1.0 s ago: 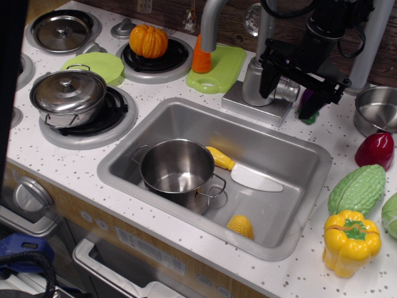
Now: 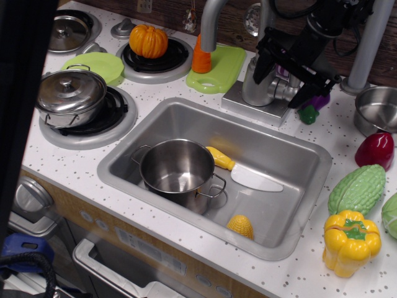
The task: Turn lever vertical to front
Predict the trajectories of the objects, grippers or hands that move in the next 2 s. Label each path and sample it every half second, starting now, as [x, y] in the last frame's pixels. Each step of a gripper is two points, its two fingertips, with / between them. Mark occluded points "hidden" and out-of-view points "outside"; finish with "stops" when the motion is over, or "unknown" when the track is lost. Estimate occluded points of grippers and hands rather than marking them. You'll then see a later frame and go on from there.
silver faucet lever: [295, 76] [295, 76] [295, 76] [294, 79] [286, 96]
black gripper: [257, 83]/[291, 107] [278, 62]/[312, 85] [293, 50]/[319, 66] [289, 62]/[309, 73] [281, 93]/[295, 100]

